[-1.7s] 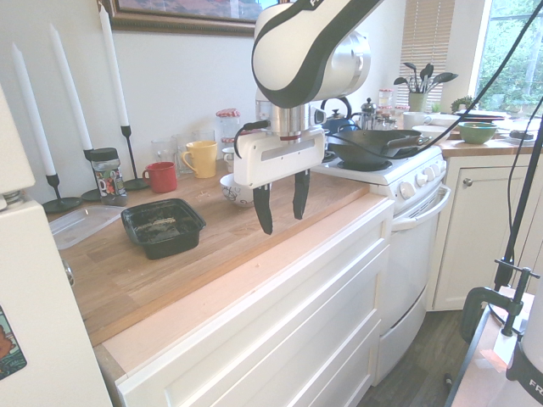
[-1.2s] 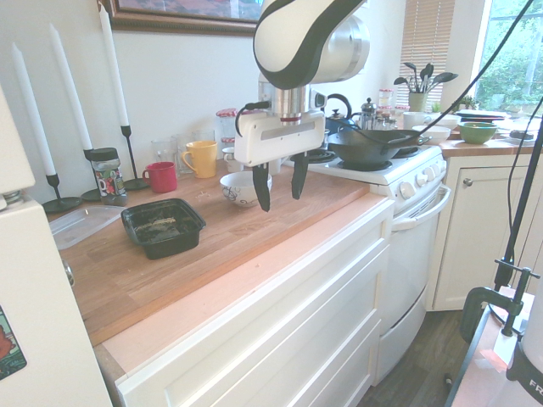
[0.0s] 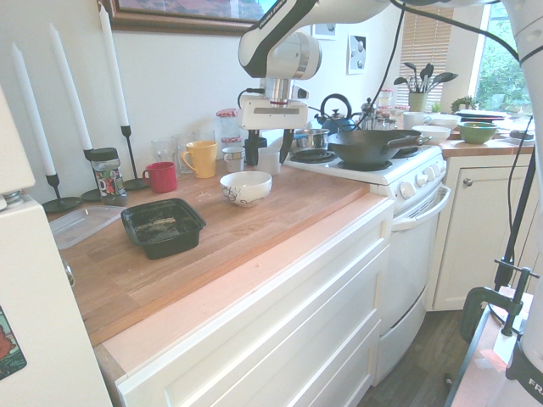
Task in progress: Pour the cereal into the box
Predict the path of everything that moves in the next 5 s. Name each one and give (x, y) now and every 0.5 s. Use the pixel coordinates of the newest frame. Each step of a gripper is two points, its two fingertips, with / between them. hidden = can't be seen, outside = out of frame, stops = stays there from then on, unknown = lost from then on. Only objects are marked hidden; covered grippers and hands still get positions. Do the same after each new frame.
white patterned bowl: (246, 188) (246, 188) (246, 188) (245, 187) (242, 182) (240, 178) (220, 161) (192, 166) (176, 168) (165, 169) (163, 174)
tan cereal pieces: hidden hidden hidden hidden hidden hidden (214, 163) (193, 173) (179, 176) (169, 177) (163, 194)
gripper: (281, 162)/(256, 164) (283, 181)/(259, 184) (282, 189)/(257, 191) (273, 190)/(260, 191) (266, 186)/(264, 186) (264, 181)/(262, 181) (245, 156)/(243, 156) (215, 153)/(214, 154) (196, 151)/(194, 152) (176, 140)/(175, 142) (163, 137)/(163, 139)

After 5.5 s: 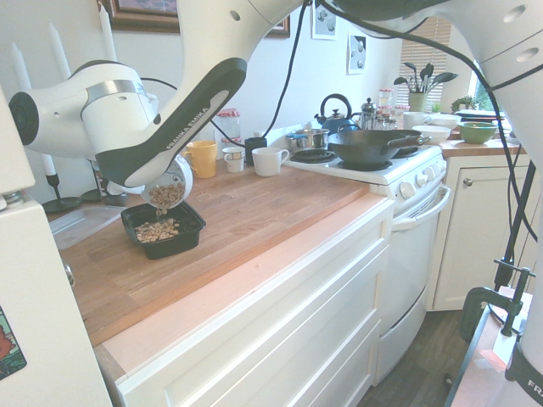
white patterned bowl: (165, 181) (165, 181) (164, 181) hidden (160, 164) (170, 154) (187, 139) (209, 130) (248, 150) (249, 157) (262, 170)
tan cereal pieces: (160, 217) (160, 223) (160, 228) stops
gripper: (169, 146)/(169, 147) (168, 149)/(167, 151) (162, 146)/(162, 148) (156, 139)/(156, 141) (151, 127)/(151, 129) (153, 129)/(154, 131) (170, 103)/(169, 105) (230, 105)/(229, 107) (271, 143)/(270, 143) (270, 161)/(268, 161) (282, 172)/(281, 172)

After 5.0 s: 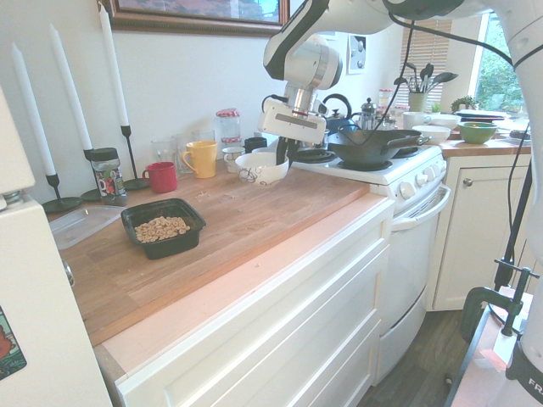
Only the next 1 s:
white patterned bowl: (262, 170) (261, 181) (260, 187)
gripper: (282, 172)/(281, 172) (281, 187)/(280, 187) (281, 188)/(280, 188)

